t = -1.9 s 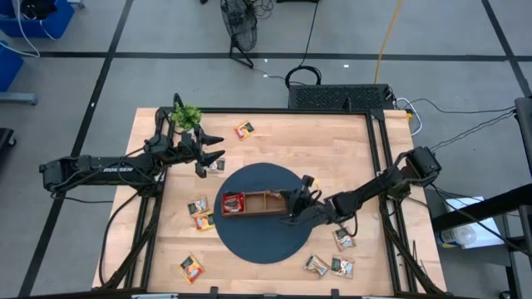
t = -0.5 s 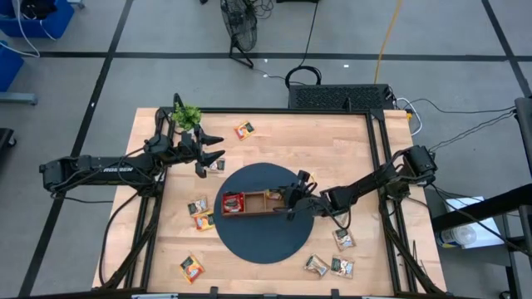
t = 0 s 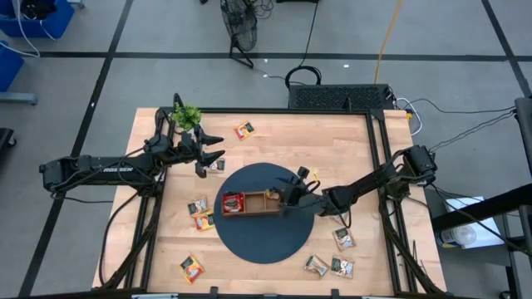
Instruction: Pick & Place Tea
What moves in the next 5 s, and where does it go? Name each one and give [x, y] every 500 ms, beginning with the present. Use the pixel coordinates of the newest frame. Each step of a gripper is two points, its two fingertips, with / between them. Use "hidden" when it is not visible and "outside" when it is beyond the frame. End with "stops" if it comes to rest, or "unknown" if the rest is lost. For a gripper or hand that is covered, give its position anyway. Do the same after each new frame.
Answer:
robot's left gripper: [225, 140]/[226, 151] [225, 140]/[226, 151] [225, 140]/[226, 151] [228, 143]/[229, 151] [237, 134]/[244, 141] [237, 132]/[243, 139] [237, 130]/[243, 137] [240, 135]/[242, 139] [246, 127]/[253, 137] [241, 129]/[248, 140] [239, 141]/[239, 142]
robot's right gripper: [271, 184]/[275, 177] [273, 191]/[275, 183] [305, 179]/[307, 172] [309, 174]/[311, 167] stops

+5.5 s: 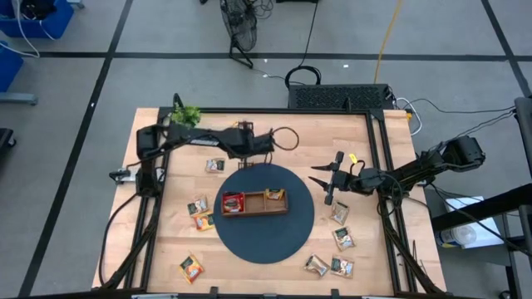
yellow tea packet: [241, 129] hidden hidden hidden hidden [274, 149] [274, 153] [274, 154] [275, 170] [270, 197] hidden
robot's left gripper: [248, 143]/[248, 143] [232, 128]/[240, 135] [232, 130]/[239, 140] [231, 135]/[231, 136] [250, 140]/[250, 140] [271, 152]/[271, 152] [272, 156]/[272, 156] [272, 157]/[272, 158] [265, 162]/[266, 169] [260, 153]/[261, 160] [258, 153]/[260, 159]
robot's right gripper: [307, 175]/[310, 167] [307, 175]/[310, 167] [307, 175]/[309, 168] [307, 175]/[309, 168] [307, 172]/[310, 165] [287, 160]/[289, 154] [277, 158]/[278, 152] [278, 153]/[278, 153] [276, 168]/[276, 168] [276, 194]/[276, 194] [277, 200]/[277, 200]

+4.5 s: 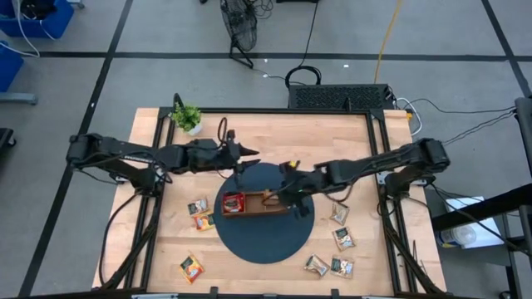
robot's left gripper: [260, 153]/[261, 160] [258, 153]/[260, 159] [258, 153]/[259, 159] [258, 153]/[259, 159] [258, 153]/[259, 160] [258, 153]/[259, 159] [257, 151]/[259, 157] [257, 149]/[258, 156] [256, 150]/[258, 156] [256, 151]/[258, 157] [225, 181]/[226, 187]
robot's right gripper: [276, 194]/[276, 194] [277, 200]/[277, 200] [277, 198]/[277, 198] [273, 200]/[273, 199] [268, 186]/[267, 181] [273, 203]/[273, 203] [275, 205]/[275, 205] [276, 193]/[276, 193] [276, 195]/[276, 195] [273, 197]/[273, 197] [286, 186]/[286, 186]

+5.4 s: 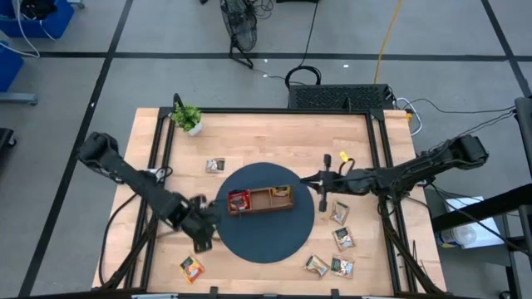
yellow tea packet: [191, 268] hidden [191, 268] [198, 267] hidden hidden hidden hidden hidden [210, 230] hidden
grey tea packet: [198, 207] [198, 207] [198, 207] [198, 207] [198, 207] [198, 207] [198, 207] [198, 207] [198, 207] [200, 194] [200, 194]
robot's left gripper: [213, 223]/[214, 228] [200, 263]/[202, 266] [184, 280]/[184, 281] [187, 274]/[187, 275] [197, 260]/[197, 261] [214, 256]/[218, 265] [205, 258]/[212, 268] [205, 260]/[211, 267] [208, 259]/[208, 259] [193, 229]/[193, 229] [211, 237]/[217, 244]

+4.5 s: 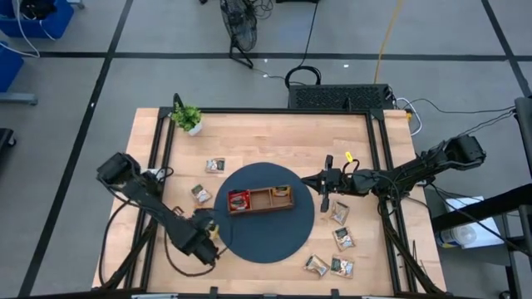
yellow tea packet: [210, 230] hidden hidden hidden hidden hidden hidden hidden hidden [265, 192] hidden
robot's left gripper: [193, 229]/[193, 229] [211, 237]/[217, 244] [201, 233]/[211, 241] [194, 233]/[201, 241] [186, 231]/[195, 242] [187, 233]/[195, 245] [193, 235]/[194, 236] [228, 205]/[228, 207] [247, 189]/[247, 190] [252, 185]/[252, 187] [252, 190]/[253, 192]
robot's right gripper: [300, 179]/[300, 179] [300, 179]/[300, 179] [300, 179]/[300, 179] [300, 179]/[300, 179] [300, 179]/[300, 179] [300, 180]/[300, 180] [300, 180]/[300, 180] [282, 183]/[282, 182] [256, 190]/[256, 181] [255, 193]/[254, 186] [256, 190]/[256, 190]

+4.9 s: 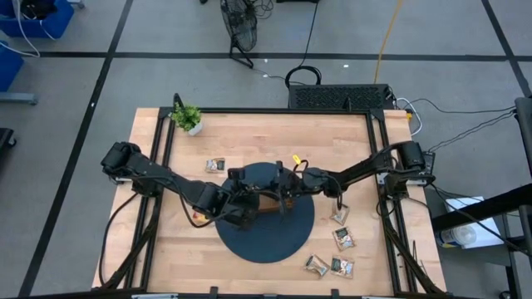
yellow tea packet: hidden hidden [257, 193] [256, 193] [256, 193] [262, 193] [267, 194] [273, 194] hidden hidden hidden
robot's left gripper: [253, 188]/[253, 190] [251, 197]/[251, 199] [252, 195]/[252, 196] [253, 195]/[253, 197] [253, 194]/[253, 197] [257, 193]/[259, 209] [256, 192]/[255, 219] [255, 187]/[255, 213] stops
robot's right gripper: [255, 190]/[255, 190] [274, 183]/[274, 183] [270, 191]/[270, 191] [260, 199]/[259, 189] [257, 195]/[257, 195] [260, 192]/[260, 192] [283, 188]/[283, 188] [284, 194]/[284, 194] [285, 196]/[285, 196] [282, 192]/[282, 191] [278, 191]/[279, 187]

